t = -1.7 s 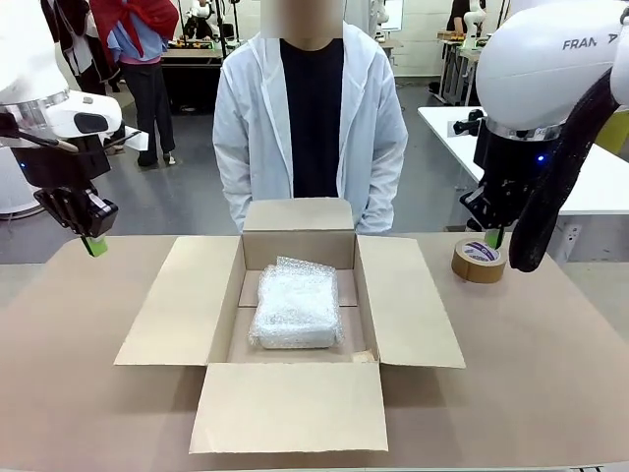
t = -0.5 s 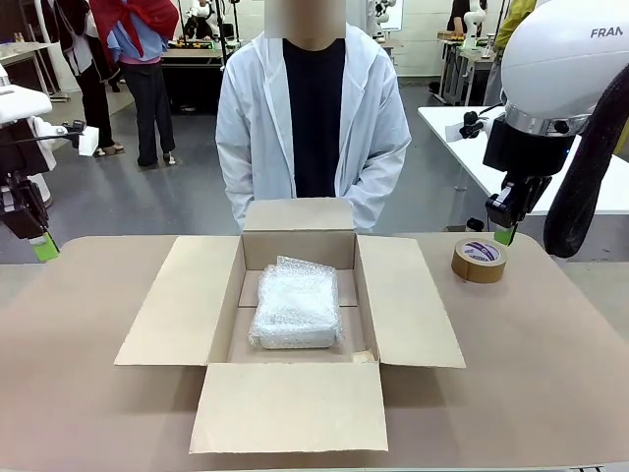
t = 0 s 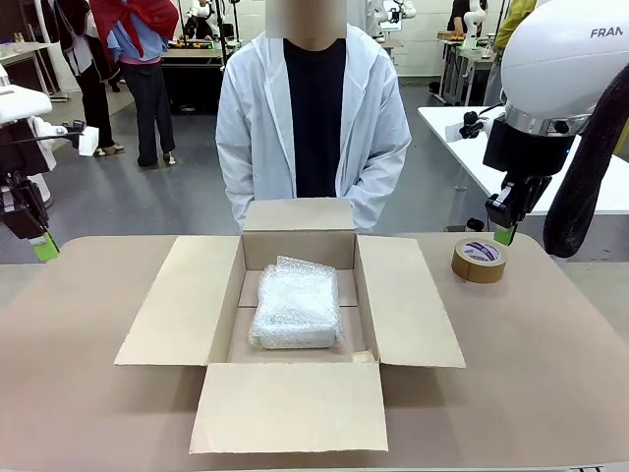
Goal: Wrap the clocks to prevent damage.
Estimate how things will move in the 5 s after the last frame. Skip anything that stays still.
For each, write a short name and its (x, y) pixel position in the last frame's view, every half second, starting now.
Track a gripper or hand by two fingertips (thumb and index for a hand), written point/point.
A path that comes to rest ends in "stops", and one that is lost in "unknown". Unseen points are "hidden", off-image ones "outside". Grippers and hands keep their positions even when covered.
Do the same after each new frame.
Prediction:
hand on the right: outside outside outside outside outside outside outside outside (317, 199)/(314, 206) (310, 231)/(313, 239) (307, 232)/(311, 242)
robot's left gripper: (58, 258)/(58, 258) (52, 259)/(52, 259) (53, 259)/(53, 259) (36, 234)/(36, 234) (34, 227)/(34, 227) (37, 248)/(38, 247) (25, 255)/(25, 255) (44, 268)/(44, 268) stops
robot's right gripper: (502, 242)/(502, 242) (501, 242)/(500, 242) (501, 242)/(500, 242) (520, 244)/(520, 245) (525, 242)/(525, 242) (527, 240)/(527, 240) (544, 264)/(545, 264) (540, 264)/(540, 264) stops

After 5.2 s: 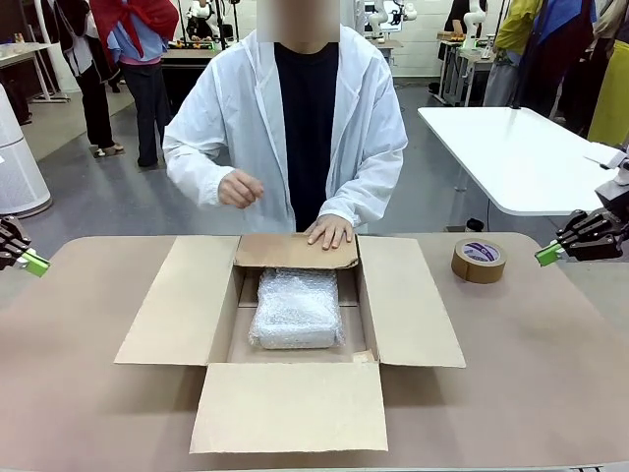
hand on the left: (261, 191)/(258, 198) (247, 250)/(238, 269) (261, 261)/(245, 287) (275, 271)/(252, 305) (283, 280)/(256, 315) (284, 283)/(254, 314) stops
hand on the right: (306, 232)/(310, 243) (303, 231)/(309, 243) (305, 231)/(310, 244) (307, 230)/(311, 244) (324, 229)/(330, 241) (349, 226)/(357, 234) outside outside outside outside outside
robot's right gripper: (538, 261)/(539, 261) (539, 261)/(539, 261) (539, 261)/(540, 261) (539, 261)/(540, 261) (539, 261)/(539, 261) (539, 261)/(539, 261) (539, 261)/(539, 261) (539, 261)/(540, 261) (514, 272)/(514, 272) (477, 300)/(477, 300) (453, 312)/(453, 313)

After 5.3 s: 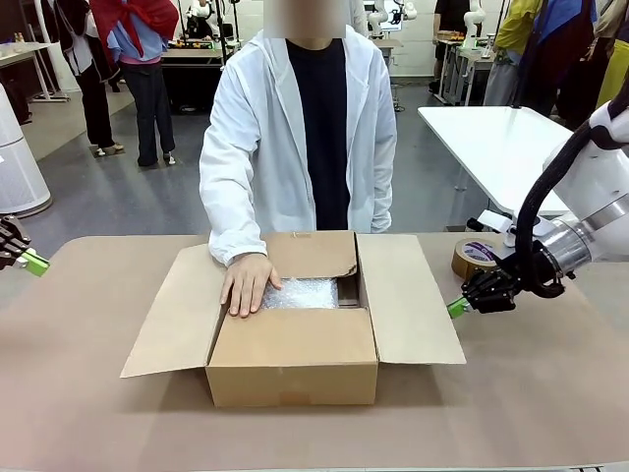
brown cardboard box: (293, 319) (293, 318) (292, 314) (284, 312) (274, 313) (269, 315) stops
hand on the left: (281, 287)/(253, 311) (281, 287)/(254, 312) (281, 287)/(254, 312) (281, 288)/(254, 312) (281, 288)/(255, 312) (281, 285)/(256, 309) (282, 278)/(259, 303) (281, 246)/(265, 267) outside outside outside
robot's right gripper: (447, 314)/(448, 314) (439, 308)/(440, 309) (427, 290)/(427, 291) (412, 272)/(412, 272) (370, 286)/(370, 287) (347, 270)/(347, 270) (341, 279)/(341, 279) (360, 280)/(360, 280) (354, 278)/(354, 278) stops

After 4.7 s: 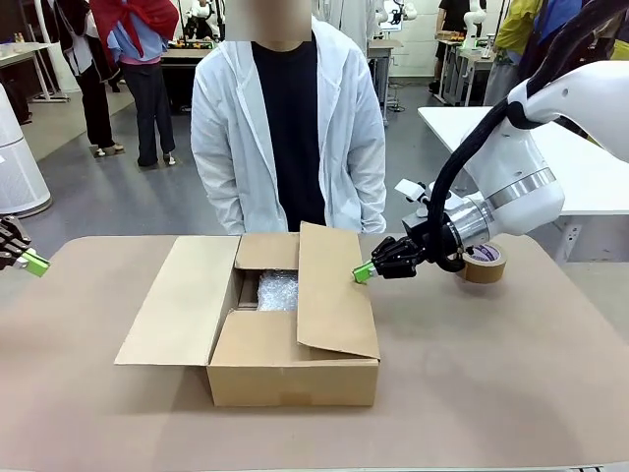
brown cardboard box: (267, 318) (267, 318) (267, 318) (268, 316) (271, 313) (278, 312) (291, 315) stops
roll of brown packing tape: (479, 261) (479, 261) (479, 261) (479, 261) (479, 261) (479, 261) (479, 261) (466, 251) (402, 212) (329, 197) (290, 215)
hand on the left: outside outside outside outside outside outside outside (265, 231)/(258, 239) (287, 221)/(280, 229) (293, 180)/(289, 188) (289, 196)/(285, 204)
hand on the right: outside outside outside outside outside outside outside (453, 241)/(468, 245) (392, 198)/(401, 211) (332, 178)/(335, 187) (296, 186)/(300, 198)
robot's left gripper: (45, 272)/(45, 272) (46, 272)/(47, 272) (82, 304)/(82, 304) (136, 322)/(137, 322) (166, 303)/(166, 303) (188, 269)/(188, 269) (231, 255)/(231, 254) (248, 288)/(248, 287) stops

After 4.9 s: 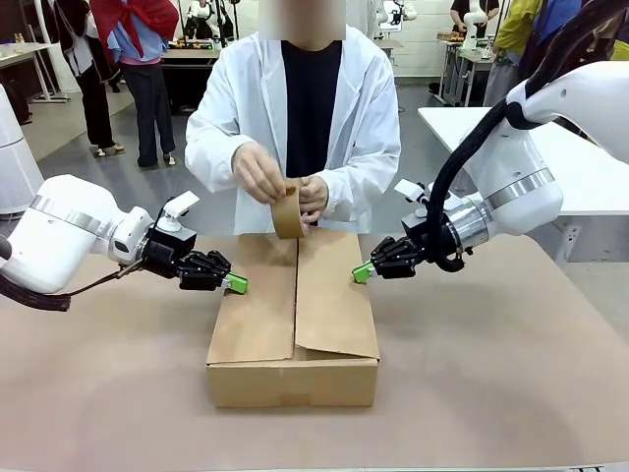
roll of brown packing tape: (289, 208) (295, 242) (294, 252) (292, 245) (292, 246) (291, 247) (292, 243) (294, 236) (295, 228) (297, 220) (297, 230)
hand on the left: (288, 188)/(284, 195) (291, 230)/(290, 240) (289, 290)/(288, 304) (286, 352)/(285, 366) (286, 370)/(283, 388) (299, 366)/(295, 380) (321, 357)/(300, 384) (327, 353)/(301, 385) (328, 350)/(301, 385) (328, 347)/(301, 385) (330, 339)/(303, 376)
hand on the right: (297, 181)/(299, 192) (291, 208)/(306, 225) (289, 222)/(308, 232) (288, 214)/(305, 228) (290, 218)/(305, 228) (289, 222)/(306, 230) (292, 214)/(306, 228) (293, 208)/(306, 222) (294, 203)/(307, 215) (294, 199)/(308, 208) (293, 212)/(308, 221)

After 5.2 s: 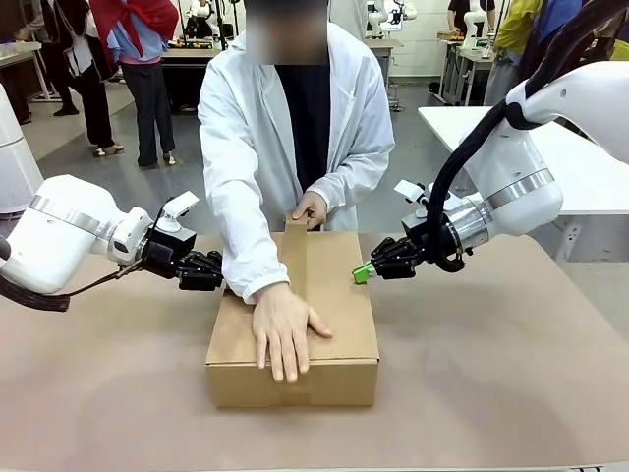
brown cardboard box: (293, 320) (293, 320) (293, 320) (293, 320) (293, 320) (293, 320) (293, 320) (293, 320) (292, 317) (290, 306) (288, 297)
roll of brown packing tape: (297, 234) (299, 232) (328, 220) (437, 251) (481, 263) stops
hand on the left: (331, 335)/(304, 372) (323, 241)/(318, 265) (321, 243)/(315, 253) (321, 244)/(312, 253) (316, 242)/(306, 252) outside outside outside (233, 218)/(224, 239) (236, 217)/(225, 241) (239, 215)/(225, 242)
hand on the right: (293, 217)/(308, 226) (295, 214)/(310, 224) (324, 208)/(335, 218) (425, 238)/(440, 241) (441, 239)/(452, 247) (372, 230)/(379, 238) outside outside (360, 216)/(370, 239) (351, 214)/(365, 240) (344, 212)/(362, 241)
robot's left gripper: (248, 289)/(248, 289) (248, 289)/(248, 289) (248, 289)/(248, 289) (248, 289)/(248, 289) (248, 289)/(248, 289) (248, 289)/(248, 289) (243, 283)/(243, 283) (174, 221)/(174, 221) (139, 202)/(139, 202) stops
robot's right gripper: (353, 278)/(353, 279) (353, 278)/(353, 279) (353, 278)/(353, 279) (353, 278)/(353, 279) (353, 278)/(353, 279) (353, 278)/(353, 279) (355, 271)/(355, 271) (408, 201)/(408, 202) (437, 177)/(437, 177) stops

